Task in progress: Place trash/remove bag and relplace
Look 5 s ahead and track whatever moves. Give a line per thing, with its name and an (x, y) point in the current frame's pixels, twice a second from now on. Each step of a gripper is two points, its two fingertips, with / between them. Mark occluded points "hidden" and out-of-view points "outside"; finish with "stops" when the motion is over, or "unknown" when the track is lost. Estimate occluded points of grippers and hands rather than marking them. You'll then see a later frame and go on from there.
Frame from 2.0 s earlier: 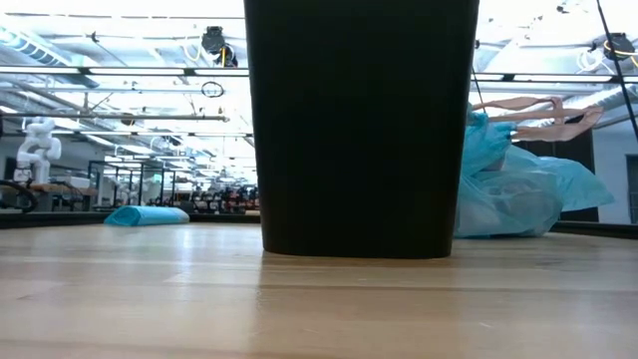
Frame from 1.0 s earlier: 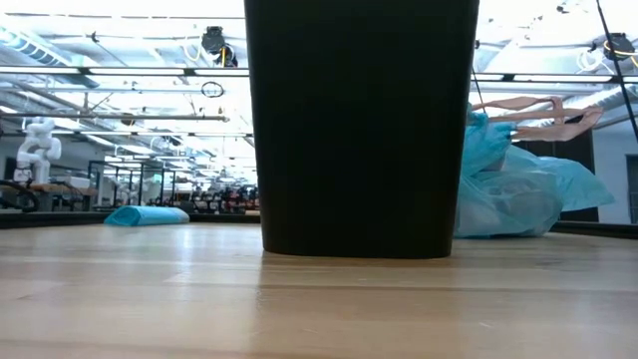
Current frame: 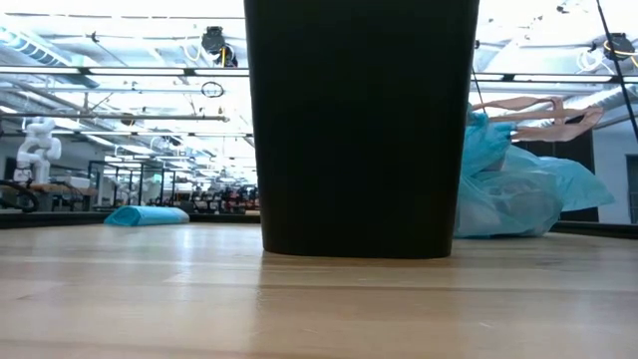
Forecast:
empty blue bin liner: hidden hidden hidden hidden hidden (348, 9) (364, 3) stops
robot's left gripper: outside outside outside outside outside (199, 26)/(199, 26) outside outside outside outside outside

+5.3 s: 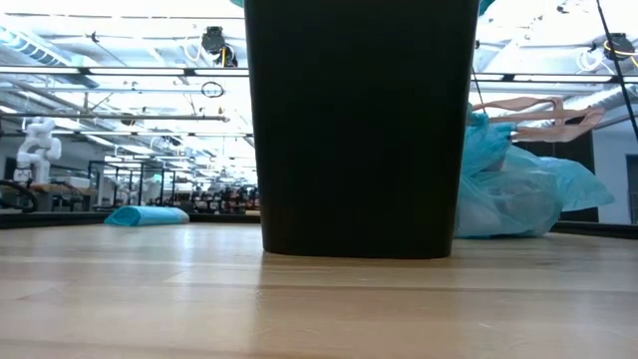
empty blue bin liner: (364, 3) (361, 7) (359, 9) (358, 11) (357, 14) (356, 24) (355, 24) (351, 22) (350, 22) (358, 20) (371, 16)
robot's left gripper: outside outside (277, 30)/(277, 30) (277, 26)/(277, 26) (267, 40)/(267, 40) (264, 73)/(264, 73) (262, 75)/(262, 75) (255, 29)/(255, 29) (277, 7)/(277, 7) outside outside
robot's right gripper: outside (402, 4)/(403, 4) (417, 37)/(417, 37) (409, 0)/(409, 0) (428, 44)/(428, 44) (442, 78)/(442, 78) (457, 76)/(457, 76) (465, 43)/(465, 43) (429, 4)/(429, 4) (422, 28)/(422, 28) outside

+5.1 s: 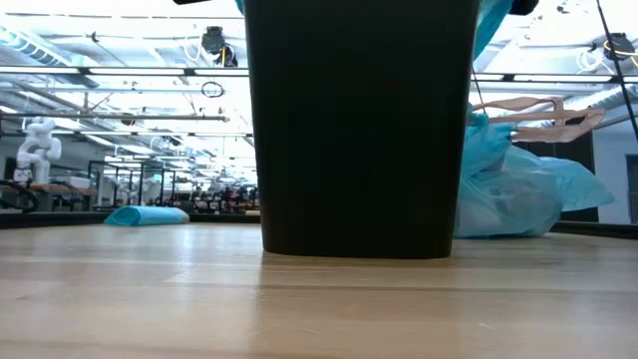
empty blue bin liner: (371, 16) (343, 14) (354, 14) (358, 14) (364, 14) (364, 15) stops
robot's left gripper: outside (163, 7)/(163, 7) outside outside outside outside outside (221, 71)/(222, 71) (230, 21)/(230, 21) outside outside
robot's right gripper: outside outside outside (416, 5)/(416, 5) outside outside outside outside outside outside outside

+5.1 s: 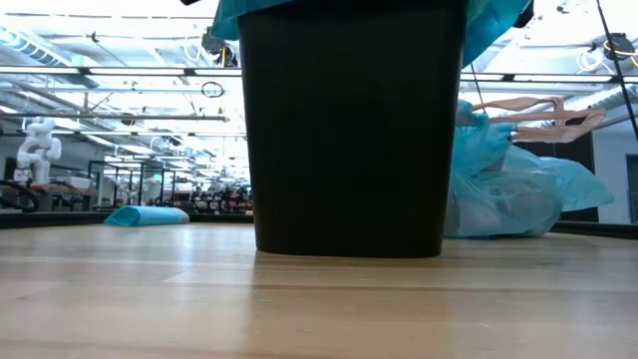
empty blue bin liner: (362, 19) (362, 20) (362, 21) (360, 22) (360, 25) (362, 29) (366, 32) stops
robot's left gripper: outside (252, 20)/(252, 20) (258, 0)/outside (284, 1)/(284, 1) (279, 45)/(279, 45) (272, 52)/(272, 51) (263, 49)/(263, 49) (258, 28)/(258, 27) outside outside (232, 14)/(232, 14)
robot's right gripper: (447, 8)/(447, 8) (424, 44)/(424, 44) (422, 45)/(422, 45) (415, 38)/(415, 38) (423, 47)/(423, 47) (440, 85)/(440, 85) (457, 100)/(457, 100) (455, 45)/(455, 45) (486, 7)/(486, 7) outside (498, 4)/(498, 4)

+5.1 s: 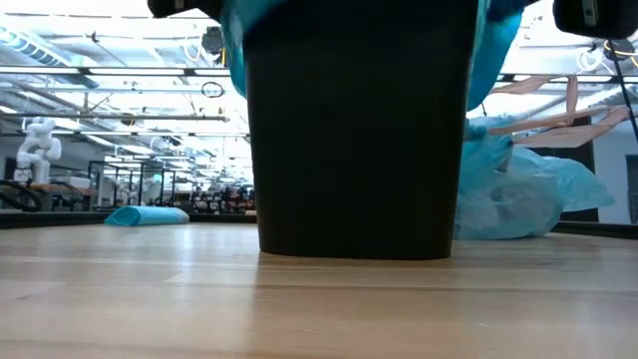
robot's left gripper: (233, 25)/(233, 25) (229, 41)/(229, 41) outside outside outside outside outside (192, 101)/(192, 100) (212, 146)/(212, 146) (214, 142)/(214, 142) (207, 134)/(207, 134)
robot's right gripper: (498, 16)/(498, 16) (519, 39)/(519, 39) outside (550, 2)/(550, 2) (551, 22)/(551, 22) (582, 9)/(582, 9) (548, 34)/(548, 34) (547, 128)/(547, 128) (522, 162)/(522, 162) (497, 159)/(497, 159) (497, 130)/(497, 130)

